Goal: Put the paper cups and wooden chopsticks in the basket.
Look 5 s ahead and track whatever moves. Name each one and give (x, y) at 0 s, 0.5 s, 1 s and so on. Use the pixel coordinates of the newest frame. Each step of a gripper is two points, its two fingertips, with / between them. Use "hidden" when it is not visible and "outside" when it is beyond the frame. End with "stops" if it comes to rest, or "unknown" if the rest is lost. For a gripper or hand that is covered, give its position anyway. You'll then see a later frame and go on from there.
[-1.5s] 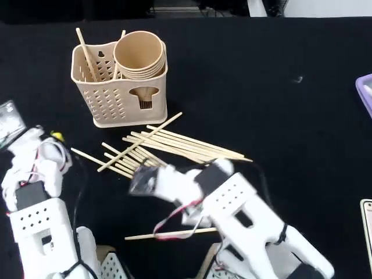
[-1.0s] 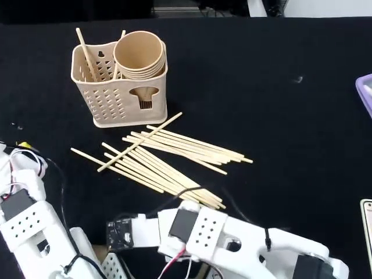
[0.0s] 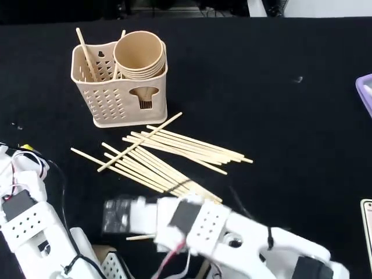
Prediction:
wooden chopstick: (176, 234) hidden hidden hidden hidden hidden (155, 203) (155, 205) (153, 209) stops
wooden chopstick: (117, 170) (117, 170) (117, 170) (116, 171) (114, 174) (112, 176) (110, 178) (110, 179) (108, 181) (105, 183) (102, 185)
wooden chopstick: (157, 184) hidden hidden hidden hidden hidden (159, 196) (159, 197) hidden hidden (163, 205)
wooden chopstick: (148, 177) hidden hidden hidden hidden hidden (142, 187) (142, 189) (138, 186) (130, 171) (117, 147)
wooden chopstick: (164, 183) hidden hidden hidden hidden hidden (178, 196) (179, 205) (170, 204) (146, 179) (120, 147)
right gripper: (171, 235)/(173, 230) (168, 222)/(169, 217) (164, 208)/(166, 203) (160, 198)/(163, 192) (158, 198)/(163, 188) (156, 198)/(163, 185) (155, 199)/(163, 183) (156, 201)/(163, 189) (153, 201)/(156, 194) (149, 187)/(153, 181) (137, 164)/(141, 158)

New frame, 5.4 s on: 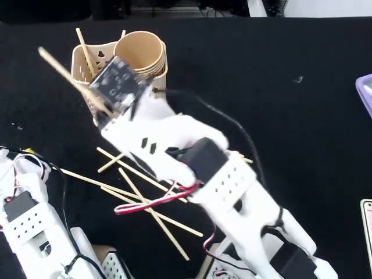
wooden chopstick: (152, 211) (152, 211) (152, 211) (152, 211) (152, 211) (152, 211) hidden hidden hidden (153, 193) (149, 189)
wooden chopstick: (102, 185) (102, 185) (102, 185) (102, 185) (102, 185) (102, 185) (102, 185) (104, 184) (103, 184) (109, 168) (105, 158)
wooden chopstick: (153, 213) (133, 232) (133, 232) (133, 232) (133, 232) (133, 232) (133, 232) (133, 232) hidden hidden hidden
wooden chopstick: (91, 96) (55, 32) (77, 22) (87, 37) (90, 71) stops
wooden chopstick: (93, 96) (58, 32) (79, 22) (89, 37) (92, 71) stops
wooden chopstick: (140, 142) (140, 142) (140, 142) (140, 142) (140, 142) (140, 142) (140, 142) (140, 142) (140, 142) (140, 138) (138, 133)
wooden chopstick: hidden hidden (179, 153) (179, 153) (179, 153) (179, 153) (179, 153) (179, 153) (179, 153) (179, 150) (183, 146)
right gripper: (100, 112)/(105, 106) (49, 34)/(57, 26) (66, 11)/(74, 7) (79, 24)/(91, 19) (91, 60)/(108, 50) (119, 187)/(130, 172) (126, 216)/(136, 192) (130, 213)/(138, 194) (138, 208)/(143, 198) (146, 193)/(150, 187) (143, 185)/(146, 179)

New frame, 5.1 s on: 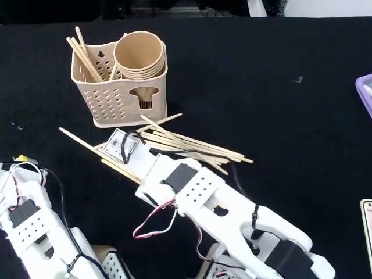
wooden chopstick: (148, 188) (154, 196) (158, 202) hidden (157, 215) stops
wooden chopstick: (103, 156) (112, 166) (119, 173) (119, 173) (119, 173) (119, 172) (119, 175) (116, 185) stops
wooden chopstick: hidden hidden hidden (164, 200) (168, 201) (167, 197) (166, 200) (159, 209) (159, 209) hidden hidden
wooden chopstick: (137, 131) (139, 137) (140, 142) stops
wooden chopstick: (184, 145) (183, 149) (183, 153) stops
right gripper: (141, 184)/(145, 178) (142, 191)/(148, 180) (143, 198)/(151, 182) (143, 203)/(151, 184) (145, 200)/(151, 187) (143, 196)/(149, 184) (143, 199)/(152, 183) (146, 203)/(151, 194) (147, 204)/(155, 187) (143, 205)/(152, 187) (144, 206)/(152, 189)

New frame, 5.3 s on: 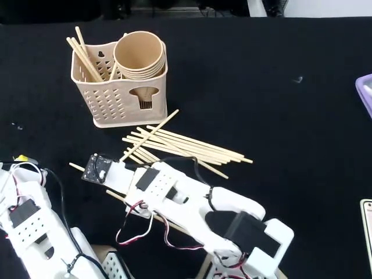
wooden chopstick: (116, 185) (117, 185) (113, 152) (82, 133) (50, 114) (45, 115) (46, 120) (47, 125) stops
wooden chopstick: hidden (123, 187) (115, 151) hidden hidden hidden hidden (92, 58) (92, 63) (93, 67) (93, 71)
left gripper: (36, 171)/(40, 165) (36, 171)/(40, 165) (36, 171)/(40, 165) (36, 171)/(40, 165) (36, 171)/(40, 165) (36, 171)/(40, 165) (37, 170)/(40, 164) (37, 170)/(41, 164) (30, 160)/(38, 158) (23, 151)/(35, 151) (19, 142)/(33, 145)
right gripper: (145, 206)/(153, 191) (139, 199)/(142, 193) (137, 167)/(140, 161) (113, 91)/(120, 88) (88, 15)/(100, 15) (88, 12)/(101, 9) (93, 27)/(108, 19) (99, 41)/(115, 30) (127, 88)/(139, 79) (155, 134)/(162, 129) (177, 171)/(181, 168)

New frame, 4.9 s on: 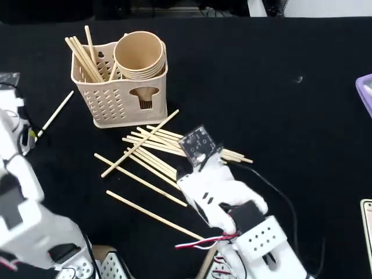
wooden chopstick: (47, 125) (45, 123) (43, 121) (1, 108) hidden hidden (69, 38) (73, 45) (81, 58) (89, 71) (92, 72)
left gripper: (17, 143)/(33, 146) (26, 138)/(36, 141) (35, 134)/(40, 136) outside outside outside (76, 56)/(80, 52) (77, 59)/(85, 55) (79, 64)/(93, 60) (81, 69)/(101, 65) (53, 137)/(66, 130)
right gripper: (177, 171)/(181, 168) (178, 171)/(181, 168) (178, 171)/(182, 169) (178, 171)/(182, 169) (177, 171)/(181, 168) (177, 171)/(181, 168) (177, 171)/(181, 168) (177, 171)/(181, 168) (177, 171)/(181, 168) (177, 171)/(181, 168) (160, 208)/(166, 199)

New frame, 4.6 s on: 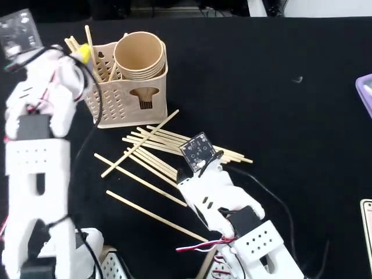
wooden chopstick: (141, 180) (141, 180) (141, 180) (140, 181) (139, 182) (138, 184) (137, 193) (144, 209) (141, 216) (140, 218) (137, 223)
left gripper: (74, 72)/(91, 67) (54, 141)/(66, 135) (57, 159)/(66, 155) stops
right gripper: (177, 171)/(181, 168) (160, 209)/(167, 198) (160, 210)/(169, 195) (160, 206)/(166, 194) (159, 202)/(164, 194) (165, 203)/(168, 197) (167, 209)/(170, 203) (171, 219)/(174, 213) (163, 226)/(167, 216) (159, 227)/(165, 213) (158, 231)/(161, 223)

